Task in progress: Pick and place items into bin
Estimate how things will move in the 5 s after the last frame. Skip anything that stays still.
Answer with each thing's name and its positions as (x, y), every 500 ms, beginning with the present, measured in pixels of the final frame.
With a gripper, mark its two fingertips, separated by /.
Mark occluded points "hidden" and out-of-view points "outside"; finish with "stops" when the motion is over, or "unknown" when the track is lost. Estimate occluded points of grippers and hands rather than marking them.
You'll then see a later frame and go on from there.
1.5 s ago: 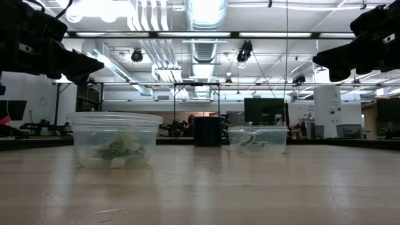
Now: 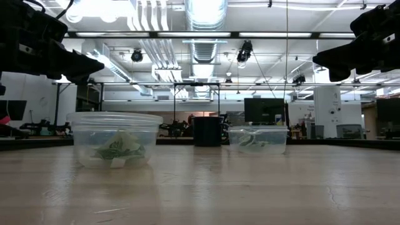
robot's right gripper: (316, 58)/(313, 60) (316, 58)/(313, 60) (316, 57)/(313, 60) (309, 61)/(307, 63) stops

